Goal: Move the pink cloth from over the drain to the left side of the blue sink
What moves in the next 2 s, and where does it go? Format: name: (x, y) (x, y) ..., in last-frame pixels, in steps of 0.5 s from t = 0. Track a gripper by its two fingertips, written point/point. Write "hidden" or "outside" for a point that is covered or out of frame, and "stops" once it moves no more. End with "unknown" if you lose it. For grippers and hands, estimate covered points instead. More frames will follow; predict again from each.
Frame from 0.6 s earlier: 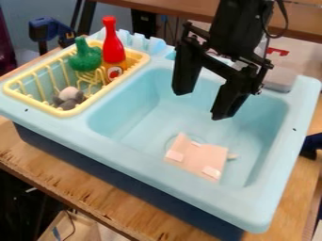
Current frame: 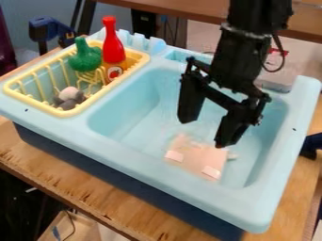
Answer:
pink cloth: (197, 158) (197, 158) (191, 158) (176, 153) (162, 145)
robot gripper: (189, 120)/(221, 145) (187, 141)/(219, 165) (178, 157)/(210, 178) (162, 152)/(194, 172) (146, 131)/(176, 154)

